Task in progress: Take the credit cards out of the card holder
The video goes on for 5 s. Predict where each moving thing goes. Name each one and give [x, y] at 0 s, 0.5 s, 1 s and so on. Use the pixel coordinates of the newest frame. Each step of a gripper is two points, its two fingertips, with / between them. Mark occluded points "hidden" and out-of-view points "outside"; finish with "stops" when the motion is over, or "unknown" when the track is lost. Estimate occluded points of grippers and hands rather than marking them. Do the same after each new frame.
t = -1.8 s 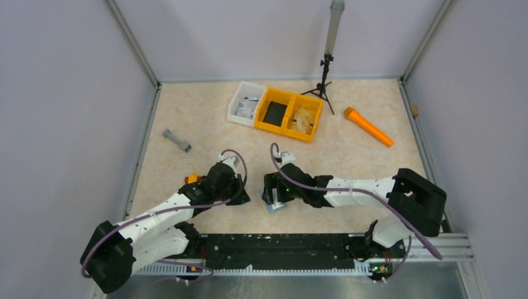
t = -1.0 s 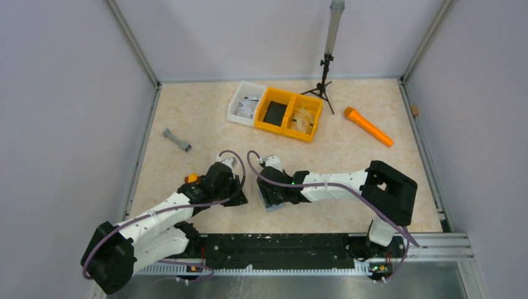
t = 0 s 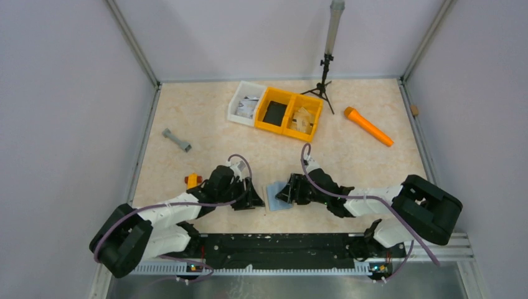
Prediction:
robot's left gripper: [255, 206]/[264, 204] [266, 203]/[272, 201] [269, 202]/[271, 201] [270, 202]/[270, 202] [270, 202]/[270, 202] [270, 202]/[270, 202] [268, 203]/[271, 202] [271, 202]/[271, 202] stops
robot's right gripper: [278, 196]/[287, 196] [281, 198]/[288, 200] [280, 199]/[286, 201] [278, 201]/[285, 202] [275, 201]/[286, 202] [278, 201]/[284, 201] [282, 201]/[284, 201] [282, 202]/[283, 202] [285, 196]/[299, 194] [273, 200]/[291, 195] [271, 202]/[290, 197]

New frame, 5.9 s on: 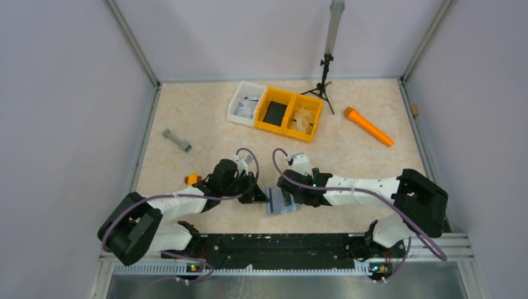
light blue card holder: [281, 200] [280, 200] [280, 201] [279, 201] [280, 201] [284, 197] [285, 192] [285, 191] stops
grey credit card with black stripe: [275, 200] [274, 200] [273, 201] [272, 201] [274, 200] [278, 197] [280, 191] [280, 190] stops
robot's left gripper: [268, 199]/[268, 199] [267, 200]/[267, 200] [267, 199]/[267, 199] [264, 199]/[271, 198] [268, 201]/[269, 200] [270, 197]/[270, 197] [272, 189]/[272, 189] [271, 189]/[271, 189] [270, 190]/[270, 190] [270, 189]/[270, 189] [270, 193]/[270, 193]
robot's right gripper: [290, 196]/[312, 190] [298, 188]/[318, 183] [279, 197]/[282, 197] [290, 205]/[292, 205] [290, 205]/[291, 205] [288, 195]/[294, 195] [282, 193]/[288, 193] stops

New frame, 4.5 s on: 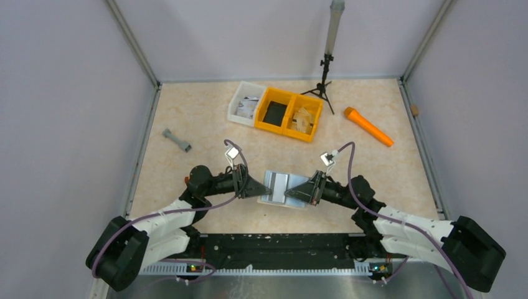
light blue card holder: [284, 189] [284, 188] [284, 187] [284, 187] [284, 188] [282, 186] [278, 187] [273, 189] [262, 189] [253, 186] [257, 186]
grey credit card with black stripe: [278, 188] [278, 187] [277, 186] [278, 186] [280, 187] [285, 186] [290, 185] [291, 177] [289, 140] hidden hidden
robot's left gripper: [270, 190]/[270, 190] [270, 193]/[270, 193] [271, 192]/[271, 192] [270, 192]/[270, 192] [270, 193]/[270, 193] [270, 192]/[270, 192] [267, 192]/[267, 192] [263, 194]/[263, 194] [253, 193]/[253, 193] [245, 191]/[245, 191] [249, 191]/[249, 191]
robot's right gripper: [286, 192]/[286, 192] [285, 191]/[285, 191] [284, 190]/[285, 189] [283, 188]/[284, 187] [289, 187]/[289, 187] [292, 188]/[292, 188] [298, 187]/[298, 187] [299, 180]/[299, 180] [291, 137]/[291, 137] [263, 103]/[263, 103] [249, 93]/[249, 93]

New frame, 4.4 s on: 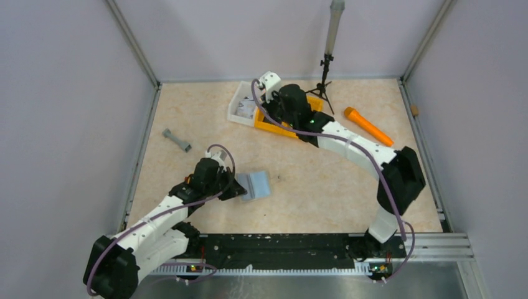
light blue card holder: [252, 186] [257, 186] [258, 186] [256, 186] [255, 186] [257, 185] [263, 188] [264, 195] [264, 198] stops
robot's left gripper: [245, 191]/[245, 191] [247, 191]/[247, 191] [249, 190]/[249, 190] [247, 190]/[247, 190] [247, 191]/[247, 191] [246, 188]/[246, 188] [253, 192]/[253, 192] [254, 199]/[254, 199] [250, 202]/[254, 201] [252, 200]/[253, 199] [254, 199]/[256, 198]
robot's right gripper: [265, 106]/[265, 106] [250, 94]/[250, 94] [245, 95]/[245, 95] [246, 102]/[246, 102] [242, 106]/[245, 98] [252, 108]/[260, 99] [267, 171]/[275, 166] [271, 195]/[273, 195] [269, 202]/[270, 202] stops

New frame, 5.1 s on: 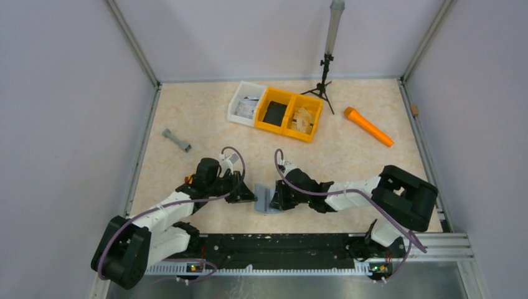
robot's right gripper: [270, 205]/[271, 205] [269, 205]/[270, 205] [269, 205]/[270, 205] [276, 205]/[278, 204] [270, 204]/[272, 203] [270, 204]/[272, 204] [270, 204]/[272, 204] [265, 205]/[267, 204] [258, 203]/[261, 202] stops

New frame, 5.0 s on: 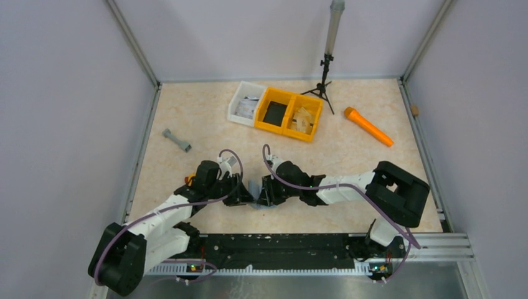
robot's right gripper: [258, 202]/[263, 200] [266, 200]/[271, 198] [267, 200]/[271, 198] [267, 200]/[271, 199] [267, 200]/[271, 199] [267, 201]/[270, 200] [267, 201]/[270, 200] [267, 202]/[270, 200] [273, 200]/[277, 199] [277, 201]/[278, 200] [277, 201]/[278, 200]

